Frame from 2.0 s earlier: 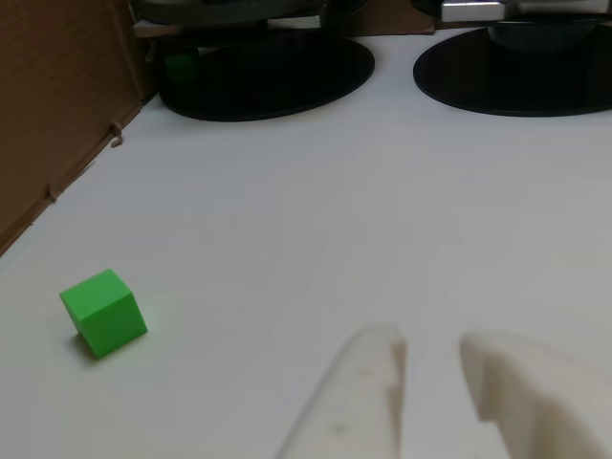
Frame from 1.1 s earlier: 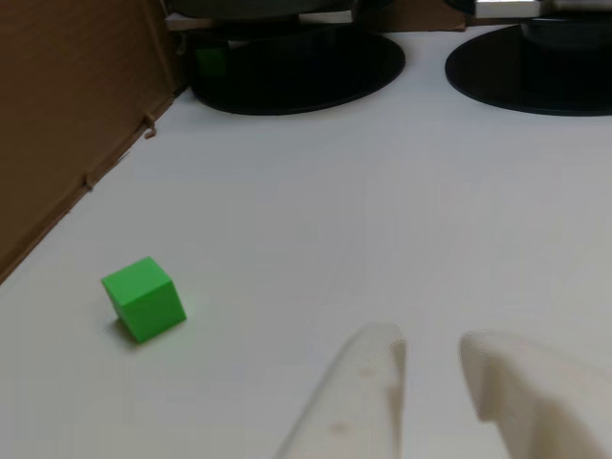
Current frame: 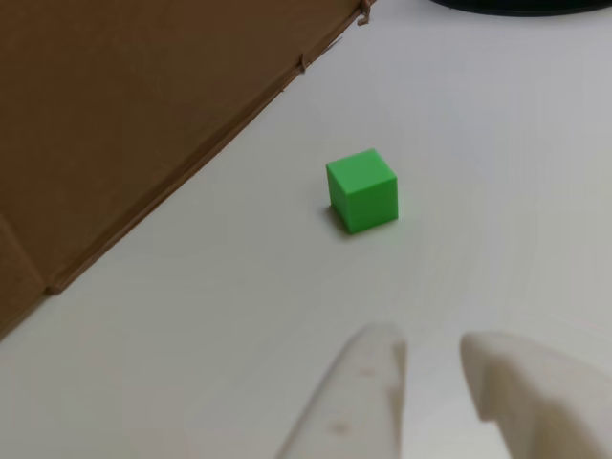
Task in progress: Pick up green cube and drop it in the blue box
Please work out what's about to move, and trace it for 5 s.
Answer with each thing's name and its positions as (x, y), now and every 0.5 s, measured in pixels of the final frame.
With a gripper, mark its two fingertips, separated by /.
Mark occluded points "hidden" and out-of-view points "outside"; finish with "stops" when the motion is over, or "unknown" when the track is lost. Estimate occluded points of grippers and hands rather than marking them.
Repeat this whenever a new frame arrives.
green cube: (362, 190) (386, 191) (409, 192) (432, 193) (426, 244) (430, 286) (448, 316) (455, 328) stops
white robot gripper: (387, 328)/(472, 338) (387, 328)/(472, 338) (387, 328)/(472, 338) (387, 328)/(472, 338) (387, 328)/(472, 338) (387, 328)/(472, 338) (387, 328)/(472, 338) (387, 328)/(487, 334) (387, 328)/(491, 333) stops

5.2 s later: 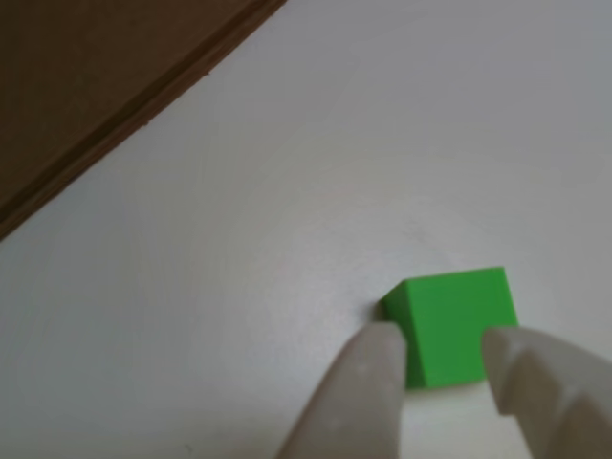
green cube: (455, 328) (455, 328) (455, 328) (455, 328) (455, 328) (467, 332) (482, 353) (445, 370) (456, 344) (484, 319) (489, 313)
white robot gripper: (387, 328)/(491, 333) (387, 328)/(537, 325) (387, 328)/(610, 311) stops

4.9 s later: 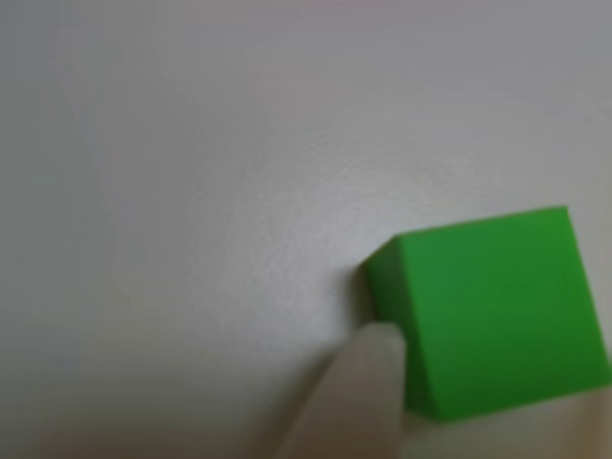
green cube: (489, 313) (491, 316) (511, 316) (553, 282) (552, 284) (552, 284) (552, 284) (536, 276) (519, 271) stops
white robot gripper: (387, 328)/(610, 311) (387, 328)/(610, 311) (387, 328)/(610, 311) (387, 328)/(610, 311) (387, 328)/(610, 311) (387, 328)/(610, 311) (387, 328)/(610, 311) (386, 328)/(601, 318) (384, 328)/(585, 322) stops

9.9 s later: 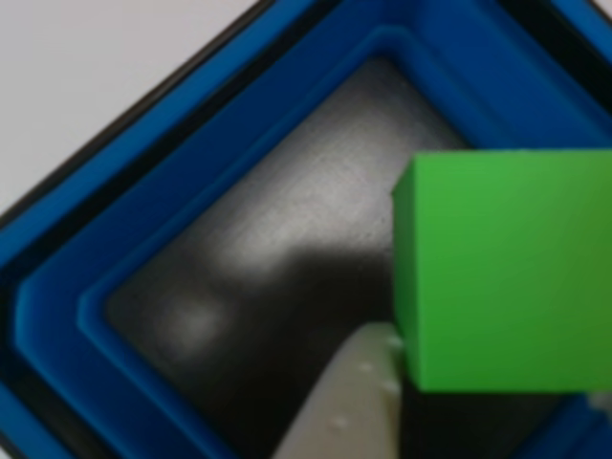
green cube: (519, 271) (519, 271) (519, 271) (519, 271) (512, 317) (507, 348) (455, 341) (410, 279) (395, 184) (407, 129) (434, 106)
white robot gripper: (384, 328)/(585, 322) (384, 328)/(585, 322) (384, 328)/(585, 322) (385, 328)/(587, 322) (387, 328)/(602, 315) (387, 328)/(610, 311) (387, 328)/(610, 311) (387, 328)/(568, 320) (387, 328)/(493, 335) stops

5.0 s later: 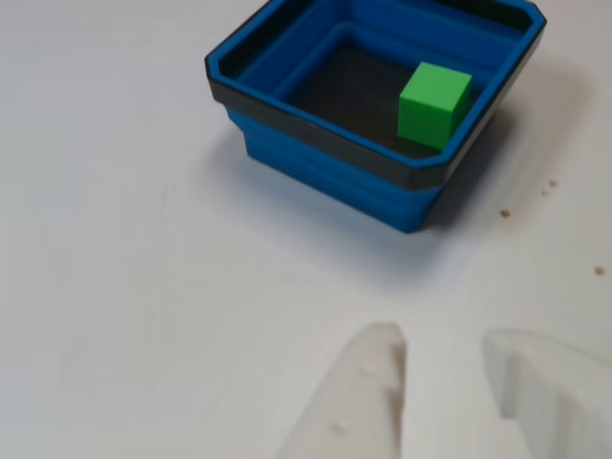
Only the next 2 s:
green cube: (434, 106) (533, 180) hidden hidden hidden

